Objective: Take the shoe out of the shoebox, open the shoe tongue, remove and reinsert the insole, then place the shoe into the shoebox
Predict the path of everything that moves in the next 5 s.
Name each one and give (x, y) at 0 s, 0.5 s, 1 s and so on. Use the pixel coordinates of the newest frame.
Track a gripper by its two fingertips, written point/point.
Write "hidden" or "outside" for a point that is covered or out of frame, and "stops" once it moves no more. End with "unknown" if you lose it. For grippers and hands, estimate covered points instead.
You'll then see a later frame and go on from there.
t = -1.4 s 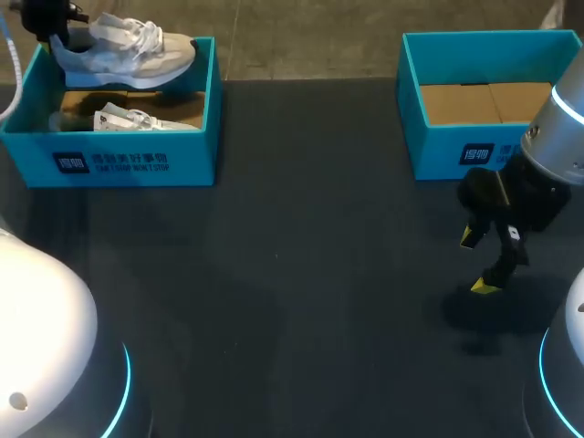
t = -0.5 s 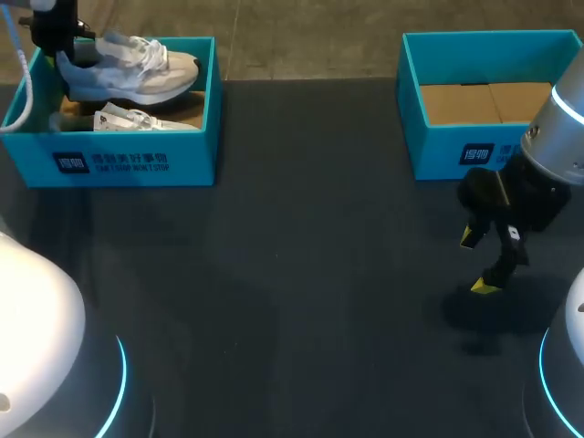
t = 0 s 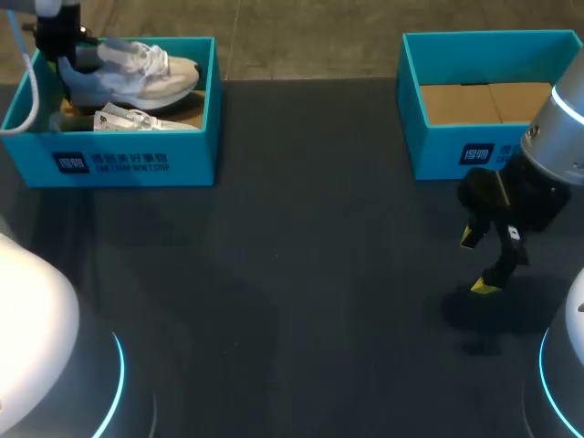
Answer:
beige and white sneaker: (129, 77) (130, 83) (132, 89) (134, 95) stops
robot's left gripper: (64, 70)/(57, 69) (68, 77)/(62, 76) (67, 81)/(61, 80) (71, 90)/(64, 89) (74, 97)/(68, 96) (72, 96)/(65, 95) (82, 92)/(60, 89) (92, 74)/(52, 72) (91, 62)/(49, 63) (89, 65)/(45, 67) (84, 79)/(39, 82)

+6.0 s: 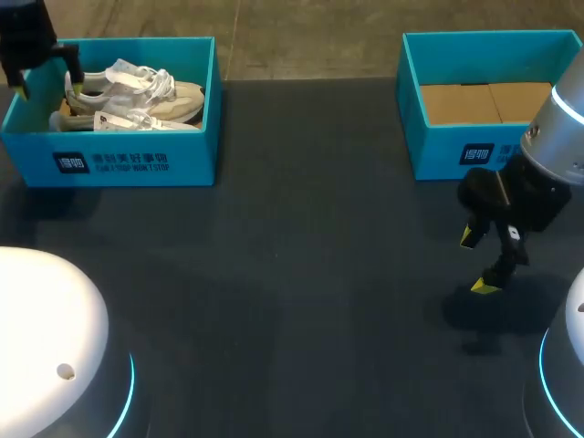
robot's left gripper: (75, 93)/(29, 96) (67, 106)/(22, 108) (72, 119)/(27, 119) (76, 128)/(32, 126) (76, 134)/(37, 133) (77, 139)/(42, 137) (73, 144)/(42, 143) (74, 147)/(44, 146) (67, 151)/(49, 149) (62, 150)/(52, 149) (58, 139)/(49, 139)

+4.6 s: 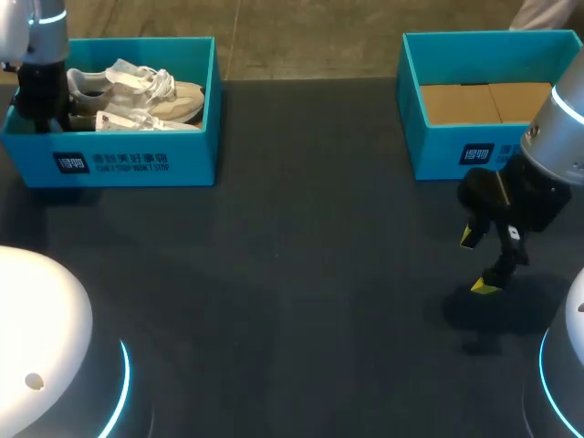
white sneaker with black logo: (128, 138) (122, 126) (115, 107) (107, 85) (101, 68) (100, 68) (109, 89) (123, 122) (135, 152) (144, 176) (153, 201)
robot's left gripper: (62, 149)/(52, 148) (56, 136)/(47, 135) (47, 115)/(38, 115) (37, 89)/(28, 89) (26, 74)/(17, 74) (23, 70)/(13, 70) (28, 98)/(17, 97) (38, 134)/(27, 134) (44, 146)/(32, 146) (46, 156)/(34, 156) (46, 192)/(34, 193)

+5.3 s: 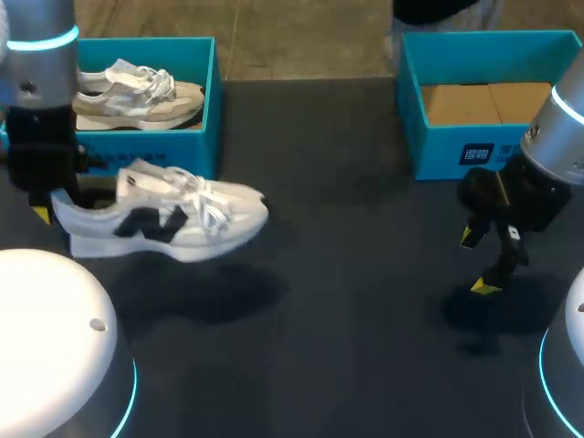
white sneaker with black logo: (158, 215) (186, 245) (203, 263) (217, 272) (251, 288) (282, 294) (304, 298) (314, 299) (318, 300) (326, 300) (330, 305)
robot's left gripper: (63, 218)/(51, 218) (100, 251)/(88, 251) (108, 262)/(96, 262) (117, 267)/(105, 267) (155, 284)/(144, 284) (190, 290)/(179, 290) (217, 294)/(207, 294) (228, 297)/(219, 297) (233, 297)/(224, 297) (241, 297)/(231, 297) (245, 295)/(236, 295)

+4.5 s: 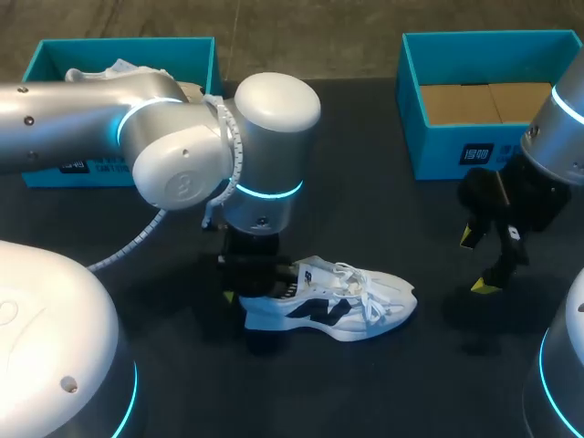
robot's left gripper: (241, 297)/(231, 297) (245, 295)/(236, 295) (247, 297)/(238, 296) (246, 299)/(237, 298) (266, 299)/(225, 295) (267, 283)/(213, 282) (229, 264)/(172, 276) (179, 245)/(126, 276) (176, 243)/(128, 281) (152, 238)/(119, 283) (152, 251)/(132, 291)

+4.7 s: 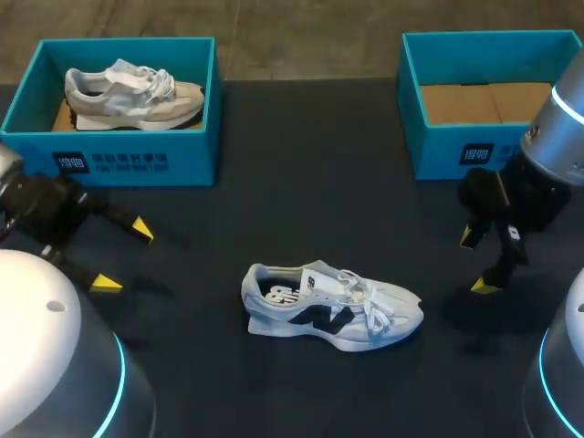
robot's left gripper: (149, 242)/(121, 286) (152, 256)/(137, 295) (162, 271)/(149, 314) (164, 272)/(153, 315) (190, 277)/(186, 321) (204, 276)/(196, 317) (219, 273)/(209, 313) (239, 278)/(226, 317) (250, 278)/(236, 318) (258, 278)/(246, 318) (265, 281)/(254, 320)

